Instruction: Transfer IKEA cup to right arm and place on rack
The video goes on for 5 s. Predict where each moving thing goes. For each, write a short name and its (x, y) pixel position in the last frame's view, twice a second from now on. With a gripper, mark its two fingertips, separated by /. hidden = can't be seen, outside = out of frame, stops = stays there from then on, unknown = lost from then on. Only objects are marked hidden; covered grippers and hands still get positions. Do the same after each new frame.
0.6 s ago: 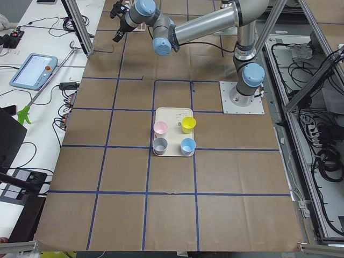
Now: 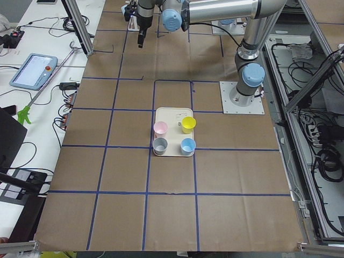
robot's left gripper: (139, 48)/(142, 37) (160, 44)/(162, 33) (164, 44)/(165, 33) stops

